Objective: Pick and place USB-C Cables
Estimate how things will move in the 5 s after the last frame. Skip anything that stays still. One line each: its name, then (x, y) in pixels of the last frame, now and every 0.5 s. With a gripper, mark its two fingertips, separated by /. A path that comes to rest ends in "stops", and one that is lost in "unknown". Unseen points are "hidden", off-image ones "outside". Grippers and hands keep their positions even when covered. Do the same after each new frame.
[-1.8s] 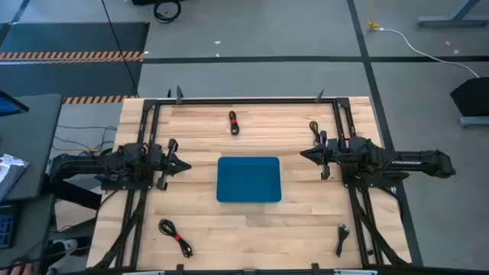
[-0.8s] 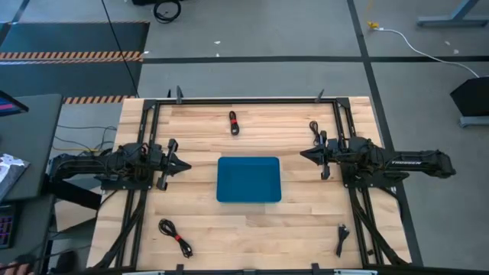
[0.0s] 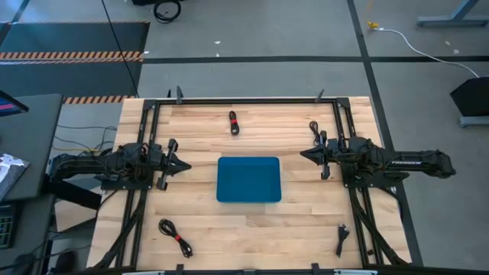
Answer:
robot's left gripper: (191, 166)/(191, 167) (191, 166)/(191, 167) (191, 166)/(191, 167) (191, 166)/(191, 167) (191, 166)/(191, 167) (191, 166)/(191, 167) (191, 166)/(191, 167) (190, 164)/(190, 165) (192, 161)/(192, 162) (190, 152)/(190, 153) (182, 142)/(186, 145)

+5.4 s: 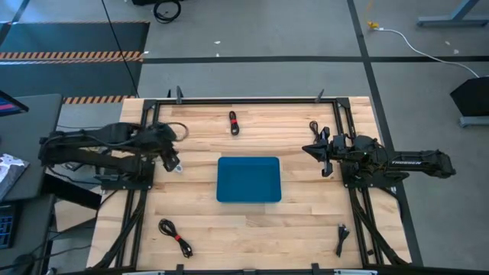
white coiled cable: (176, 161) hidden hidden hidden hidden (176, 161) hidden hidden hidden (234, 165) hidden
robot's left gripper: (174, 146)/(179, 153) (176, 158)/(175, 168) (179, 161)/(174, 170) (172, 162)/(166, 171) (177, 156)/(171, 165) (183, 158)/(177, 167) (178, 164)/(177, 166) (187, 159)/(186, 161) (220, 159)/(220, 161) (241, 164)/(241, 166) (241, 171)/(241, 173)

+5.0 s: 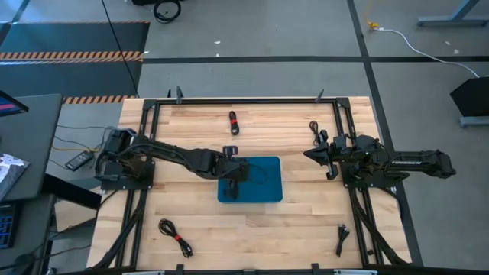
robot's left gripper: (241, 171)/(241, 173) (235, 184)/(234, 186) (232, 184)/(229, 189) (228, 182)/(224, 188) (211, 207)/(208, 215) (193, 232)/(189, 241) (183, 239)/(178, 249) (181, 232)/(177, 242) (181, 236)/(180, 240) (185, 233)/(184, 236) (195, 223)/(195, 226)

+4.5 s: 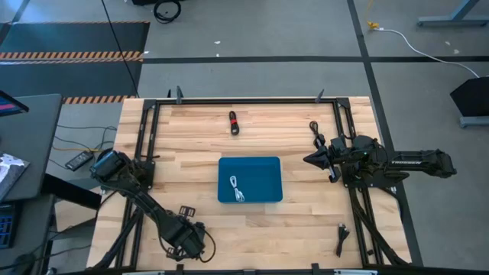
robot's left gripper: (185, 233)/(184, 236) (195, 223)/(195, 226) (218, 203)/(218, 206) (240, 183)/(240, 186) (250, 179)/(250, 183) (251, 181)/(251, 185) (253, 178)/(252, 185) (261, 155)/(261, 163) (244, 121)/(246, 128) (233, 110)/(239, 112) (227, 113)/(233, 115)
robot's right gripper: (304, 160)/(304, 159) (304, 160)/(304, 159) (304, 160)/(304, 159) (304, 160)/(304, 159) (304, 161)/(304, 161) (304, 161)/(304, 161) (304, 161)/(304, 161) (302, 147)/(302, 144) (286, 131)/(287, 127) (279, 133)/(281, 129) (279, 132)/(280, 128)

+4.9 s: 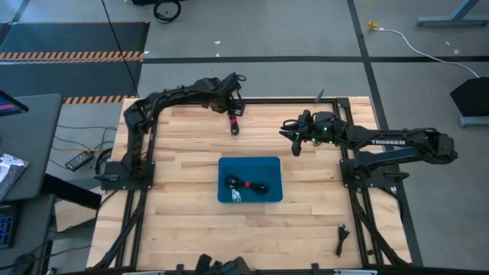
robot's left gripper: (227, 112)/(233, 114) (228, 118)/(237, 121) (230, 124)/(240, 127) (232, 125)/(237, 127) (236, 125)/(238, 126) (243, 134)/(245, 136) (252, 161)/(253, 163) (257, 176)/(257, 178) (258, 179)/(258, 181) (259, 180)/(259, 184) (258, 173)/(259, 181)

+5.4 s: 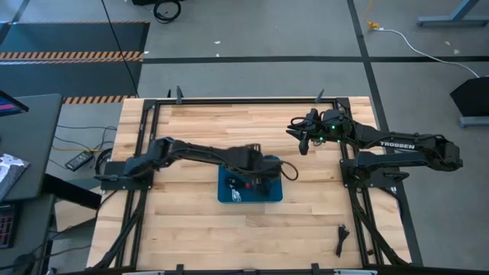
robot's left gripper: (258, 165)/(259, 174) (282, 140)/(284, 150) (286, 136)/(288, 146) (241, 138)/(245, 146) (230, 148)/(232, 157) (227, 167)/(228, 176) stops
robot's right gripper: (286, 131)/(287, 128) (287, 133)/(288, 129) (289, 130)/(291, 126) (299, 126)/(301, 123) (302, 127)/(305, 124) (315, 138)/(318, 134) (319, 139)/(322, 133) (319, 141)/(321, 135) (319, 138)/(319, 138) (299, 134)/(299, 134) (273, 164)/(273, 164)

